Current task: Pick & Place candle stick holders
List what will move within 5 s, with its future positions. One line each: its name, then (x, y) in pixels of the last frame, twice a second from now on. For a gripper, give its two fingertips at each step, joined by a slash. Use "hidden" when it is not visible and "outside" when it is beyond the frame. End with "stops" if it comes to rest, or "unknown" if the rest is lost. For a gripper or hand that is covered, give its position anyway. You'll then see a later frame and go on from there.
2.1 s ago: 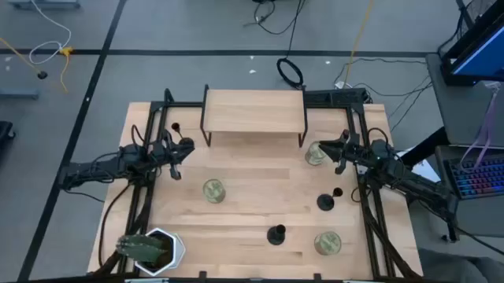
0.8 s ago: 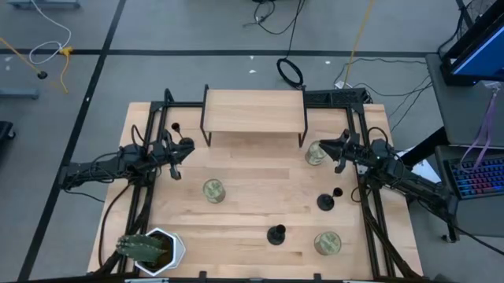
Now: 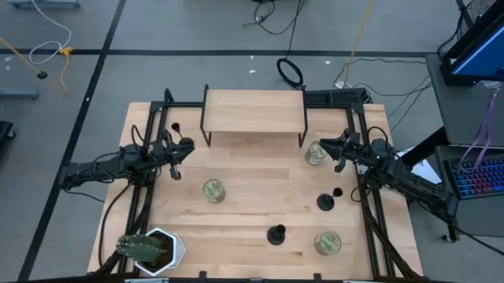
robot's left gripper: (195, 147)/(195, 148) (195, 147)/(195, 148) (195, 147)/(195, 148) (195, 147)/(195, 148) (195, 147)/(195, 148) (194, 146)/(195, 148) (194, 144)/(195, 145) (189, 137)/(193, 145) (182, 137)/(189, 141) (176, 131)/(183, 134) (181, 131)/(184, 132)
robot's right gripper: (319, 144)/(320, 141) (319, 144)/(320, 141) (319, 144)/(320, 141) (319, 144)/(320, 141) (319, 144)/(320, 141) (320, 143)/(321, 140) (327, 155)/(325, 149) (328, 165)/(324, 154) (321, 167)/(318, 157) stops

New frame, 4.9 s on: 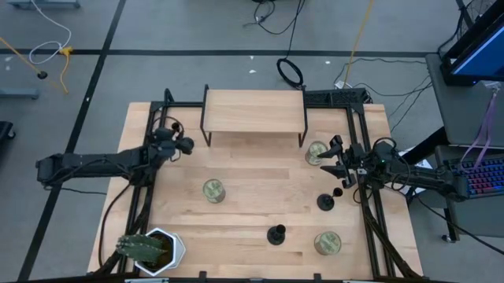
black candlestick holder: (183, 138) (185, 136) (182, 117) (200, 101) (223, 95) (221, 92) stops
robot's left gripper: (178, 130)/(184, 131) (188, 132)/(188, 132) (178, 108)/(179, 108) (208, 95)/(208, 95) (223, 85)/(224, 86) (223, 84)/(224, 85) (220, 85)/(223, 88) (211, 95)/(218, 102) (218, 124)/(221, 134) (227, 135)/(230, 146) (238, 137)/(241, 148)
robot's right gripper: (319, 167)/(317, 157) (319, 167)/(317, 157) (320, 167)/(317, 158) (320, 160)/(319, 151) (315, 162)/(314, 153) (314, 163)/(312, 154) (314, 165)/(312, 156) (316, 178)/(312, 169) (326, 198)/(318, 189) (326, 203)/(316, 192) (335, 209)/(324, 199)

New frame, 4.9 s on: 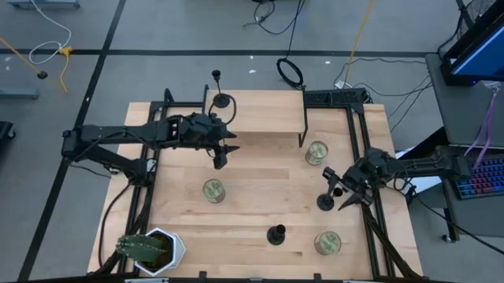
black candlestick holder: (329, 200) (329, 200) (331, 197) (325, 178) (320, 156) (303, 126) (292, 102) (294, 93) stops
robot's right gripper: (338, 209)/(325, 200) (330, 209)/(320, 200) (325, 206)/(321, 202) (313, 184)/(312, 181) (315, 143)/(315, 140) (290, 106)/(291, 103) (276, 75)/(278, 73) (284, 65)/(286, 64) (285, 64)/(287, 63) (285, 67)/(287, 65) (283, 71)/(287, 69)

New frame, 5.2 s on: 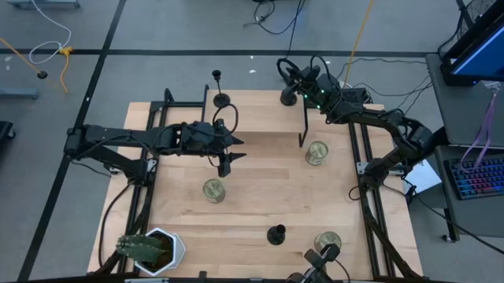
black candlestick holder: (276, 234) (276, 234) (276, 234) (276, 234) (276, 234) (276, 234) (275, 231) (271, 198) (265, 147) (260, 96) (261, 94)
robot's left gripper: (244, 143)/(246, 154) (242, 145)/(243, 156) (238, 162)/(238, 173) (234, 166)/(235, 177) (234, 162)/(235, 174) (233, 163)/(236, 174) (233, 168)/(236, 178) (231, 173)/(235, 184) stops
robot's right gripper: (283, 71)/(287, 68) (288, 79)/(296, 73) (298, 113)/(305, 104) (300, 195)/(294, 185) (291, 225)/(285, 214) (282, 242)/(274, 232) (276, 235)/(276, 235) (261, 182)/(261, 181) (253, 114)/(253, 113) (259, 92)/(260, 92) (260, 90)/(261, 90)

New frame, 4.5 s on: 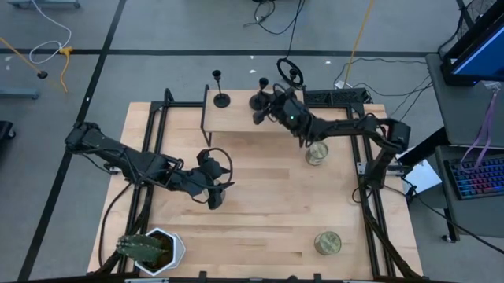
green glass candle jar: (213, 191) (213, 191) (213, 191) (213, 191) (213, 191) (213, 191) (217, 190) (225, 187) (233, 184) (242, 141) (225, 118)
robot's left gripper: (231, 171)/(234, 183) (231, 171)/(234, 182) (231, 171)/(234, 182) (231, 171)/(234, 182) (225, 175)/(229, 186) (223, 193)/(228, 203) (216, 192)/(222, 200) (218, 194)/(220, 197) (233, 195)/(233, 195) (248, 142)/(248, 143) (231, 118)/(231, 118)
robot's right gripper: (259, 92)/(260, 92) (260, 90)/(261, 90) (261, 88)/(262, 88) (261, 91)/(264, 89) (261, 98)/(268, 93) (262, 107)/(269, 101) (272, 135)/(276, 127) (289, 155)/(290, 147) (297, 172)/(297, 163) (298, 179)/(297, 170) (297, 180)/(296, 171)

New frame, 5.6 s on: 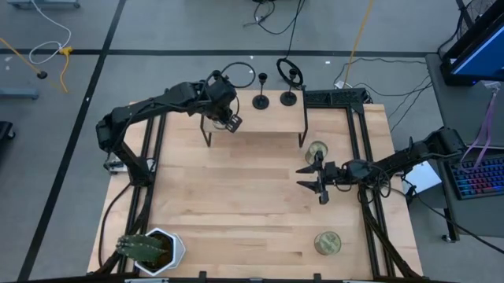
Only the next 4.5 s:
green glass candle jar: (317, 153) (317, 153) (317, 153) (317, 156) (318, 158) (318, 160) (295, 159) (290, 121) (295, 116) (293, 116)
robot's left gripper: (228, 115)/(230, 117) (228, 114)/(231, 117) (235, 110)/(238, 113) (248, 124)/(250, 128) (250, 132)/(252, 136) (250, 133)/(252, 137) (251, 141)/(253, 146) stops
robot's right gripper: (296, 181)/(296, 172) (296, 181)/(296, 169) (294, 169)/(297, 158) (310, 163)/(315, 153) (313, 162)/(317, 155) (313, 163)/(314, 163) (297, 166)/(297, 166) (288, 128)/(288, 128) (290, 119)/(291, 118) (287, 118)/(288, 114)

